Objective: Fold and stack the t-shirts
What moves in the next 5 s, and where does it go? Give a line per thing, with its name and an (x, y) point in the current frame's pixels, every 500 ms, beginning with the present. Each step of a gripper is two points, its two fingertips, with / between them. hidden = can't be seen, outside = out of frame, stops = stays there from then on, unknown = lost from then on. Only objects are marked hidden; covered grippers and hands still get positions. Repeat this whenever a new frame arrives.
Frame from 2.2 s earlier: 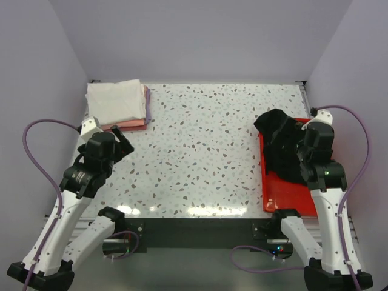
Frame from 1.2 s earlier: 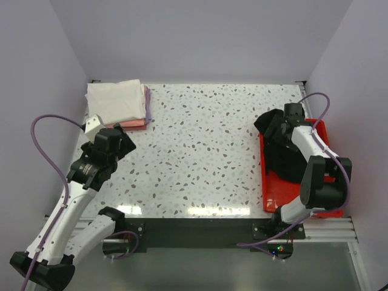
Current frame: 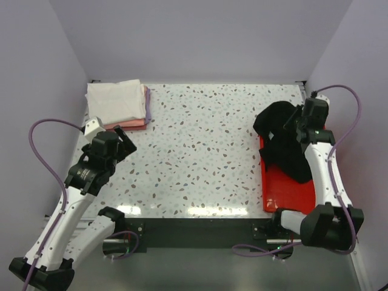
black t-shirt: (284, 141) (246, 143) (208, 146) (189, 148) (190, 148) (190, 148) (190, 148) (189, 149) (183, 152) (178, 154) (178, 154)
robot's left gripper: (110, 154)/(130, 141) (111, 154)/(131, 142) (108, 160)/(128, 147) (124, 167)/(144, 156) (135, 153)/(151, 143) (142, 138)/(153, 133) (148, 136)/(155, 133) (151, 138)/(151, 138) (129, 139)/(129, 139) (119, 141)/(120, 141) (119, 143)/(119, 142)
robot's right gripper: (287, 124)/(288, 124) (257, 75)/(257, 75) (207, 103)/(208, 103) (213, 129)/(233, 128) (222, 148)/(242, 145) (222, 152)/(242, 149) (222, 154)/(242, 150) (222, 154)/(241, 150) (216, 148)/(235, 145) (209, 142)/(224, 136) (208, 142)/(208, 142)

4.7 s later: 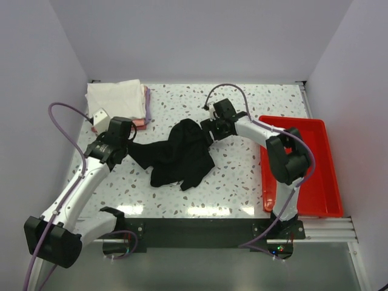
black t-shirt: (178, 154) (178, 152) (176, 135) (181, 111) (158, 154) (170, 189) (170, 189) (170, 189) (170, 188) (170, 182) (175, 155)
robot's left gripper: (120, 142)/(120, 142) (118, 140)/(118, 140) (97, 99)/(97, 98) outside (49, 88)/(49, 87) (114, 140)/(115, 140) (116, 146)/(116, 146) (116, 147)/(117, 147) (116, 147)/(116, 147) (109, 133)/(109, 133) (61, 88)/(61, 88)
robot's right gripper: (206, 142)/(219, 136) (210, 139)/(210, 139) (242, 85)/(243, 85) (305, 68)/(305, 68) (260, 102)/(260, 102) (226, 145)/(240, 142) (214, 188)/(227, 181) (215, 189)/(222, 186) (220, 184)/(220, 184) (226, 147)/(226, 147) (276, 97)/(276, 97)

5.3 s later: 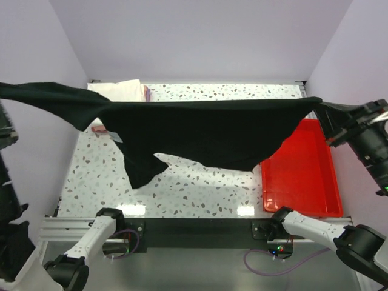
black t-shirt: (181, 129) (151, 157) (180, 170) (183, 171) (181, 170) (182, 174) (182, 179) (182, 181) (182, 181) (182, 181) (181, 176)
robot's left gripper: outside outside (110, 77)/(110, 77) (129, 100)/(130, 100) (129, 106)/(129, 106) (121, 130)/(121, 130) (121, 159)/(121, 159) (125, 176)/(127, 175) (119, 168)/(137, 154) (130, 161)/(147, 149) (134, 151)/(150, 140)
robot's right gripper: (313, 98)/(313, 98) (315, 104)/(315, 104) (259, 100)/(259, 100) (239, 114)/(239, 113) (239, 112)/(239, 112) (242, 114)/(242, 114) (245, 118)/(246, 118) (249, 131)/(253, 130) (235, 130)/(253, 122) (215, 142)/(231, 139) (217, 142)/(234, 141)

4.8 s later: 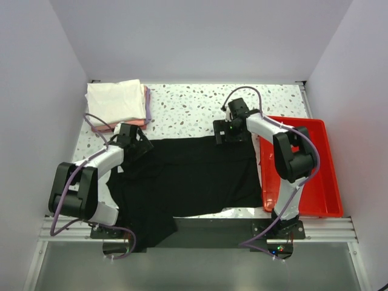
black t-shirt: (182, 181) (181, 170) (181, 170) (181, 170) (181, 170) (181, 170) (181, 170) (181, 170) (180, 170) (179, 167) (178, 164)
robot's left gripper: (134, 159)/(150, 148) (134, 146)/(151, 135) (142, 147)/(161, 140) (151, 161)/(161, 158) (154, 163)/(157, 162) (156, 159)/(157, 159) (160, 163)/(163, 162) (155, 162)/(175, 161) (135, 157)/(153, 148) (132, 150)/(149, 141) (130, 146)/(148, 136)
robot's right gripper: (216, 145)/(233, 144) (218, 134)/(235, 132) (222, 137)/(242, 134) (229, 148)/(249, 145) (231, 148)/(251, 146) (232, 149)/(252, 146) (232, 149)/(252, 147) (231, 150)/(251, 147) (222, 142)/(240, 140) (223, 145)/(241, 143) (224, 136)/(243, 135)

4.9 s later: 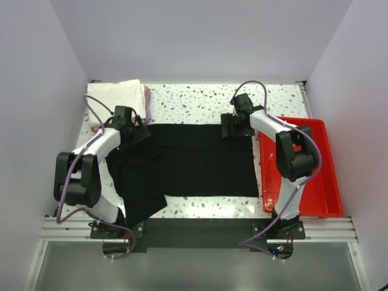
robot's left gripper: (130, 147)/(148, 137) (147, 190)/(169, 186) (143, 214)/(159, 206) (144, 213)/(154, 207) (148, 209)/(148, 208) (149, 203)/(149, 203) (145, 200)/(145, 199) (142, 199)/(142, 199) (142, 192)/(142, 192) (141, 190)/(141, 190) (141, 185)/(141, 185)
robot's right gripper: (224, 138)/(242, 137) (227, 132)/(247, 130) (229, 140)/(248, 138) (229, 140)/(248, 138) (231, 147)/(250, 145) (223, 194)/(242, 185) (236, 201)/(253, 195) (243, 197)/(249, 195) (244, 196)/(250, 194) (242, 197)/(246, 196) (243, 195)/(243, 195)

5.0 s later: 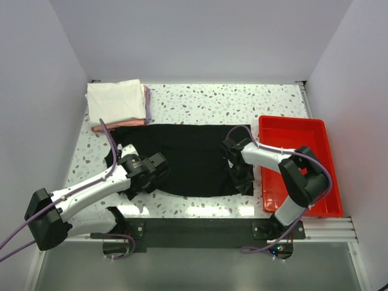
black t-shirt: (179, 160) (180, 155) (181, 149) (181, 148) stops
robot's left gripper: (141, 184)/(141, 184) (141, 163)/(141, 163) (139, 149)/(139, 149) (137, 144)/(137, 144) (138, 146)/(138, 146) (136, 148)/(137, 148) (139, 143)/(139, 143) (139, 141)/(139, 140) (138, 130)/(153, 126) (135, 141)/(154, 134) (139, 154)/(157, 146)
robot's right gripper: (242, 193)/(242, 193) (236, 177)/(236, 177) (239, 165)/(239, 165) (239, 154)/(239, 154) (247, 168)/(247, 168) (244, 170)/(245, 170) (245, 157)/(245, 157) (244, 150)/(245, 149) (233, 137)/(253, 133) (221, 147)/(240, 141) (209, 161)/(226, 155)

